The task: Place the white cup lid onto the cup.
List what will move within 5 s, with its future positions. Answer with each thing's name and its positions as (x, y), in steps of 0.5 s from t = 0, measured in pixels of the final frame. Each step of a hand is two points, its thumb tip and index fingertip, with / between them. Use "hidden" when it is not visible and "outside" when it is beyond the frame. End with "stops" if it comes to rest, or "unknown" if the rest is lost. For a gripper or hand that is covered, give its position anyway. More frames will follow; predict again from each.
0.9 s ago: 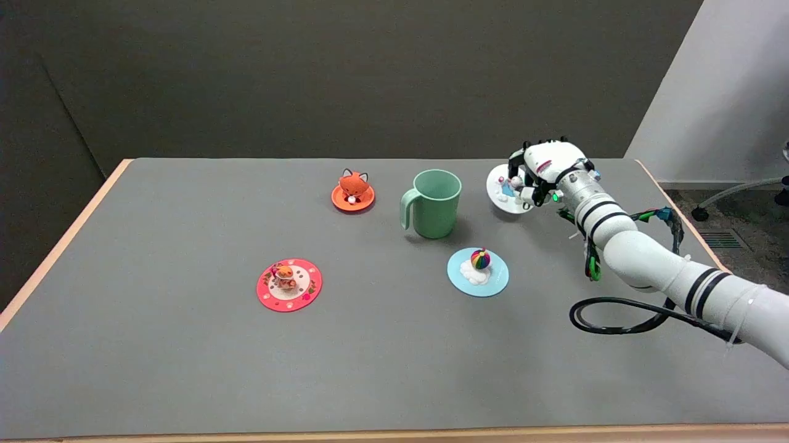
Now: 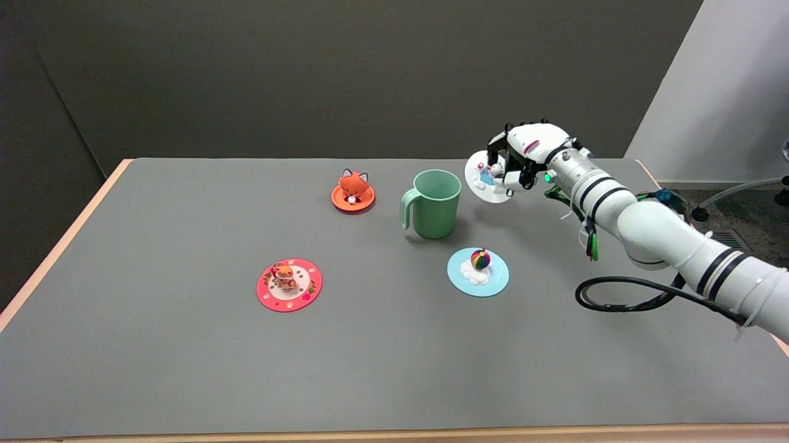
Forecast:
white cup lid with figurine: (491, 176) (491, 169) (495, 160) (489, 157) (488, 150) (485, 145) (476, 150) (461, 162) (453, 171) (445, 169) (439, 169)
white robot hand: (503, 182)/(492, 162) (502, 173)/(492, 156) (507, 163)/(499, 147) (500, 157)/(491, 142) (500, 148)/(489, 134) (498, 142)/(485, 129) (487, 147)/(473, 134) (474, 157)/(457, 145) (468, 165)/(450, 155) (460, 163)/(442, 153) (454, 163)/(436, 153)

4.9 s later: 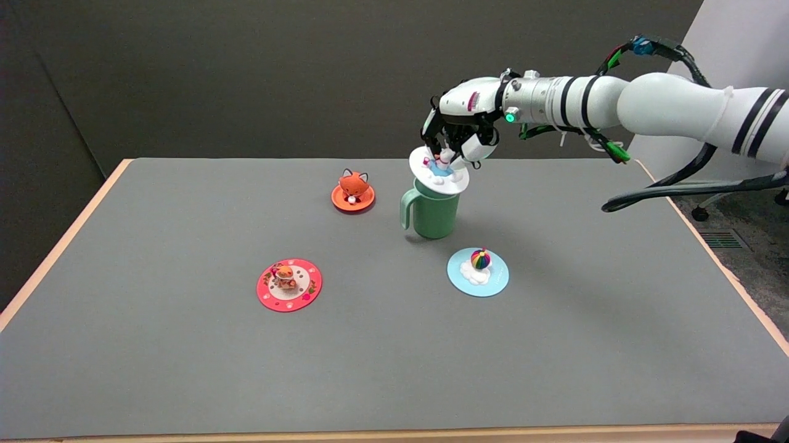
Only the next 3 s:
white cup lid with figurine: (439, 169) (439, 172) (439, 175) (439, 180) stops
white robot hand: (454, 162)/(436, 153) (454, 166)/(436, 156) (453, 169)/(436, 159) (454, 172)/(432, 163) (458, 169)/(428, 159) (460, 157)/(433, 145) (462, 145)/(437, 131)

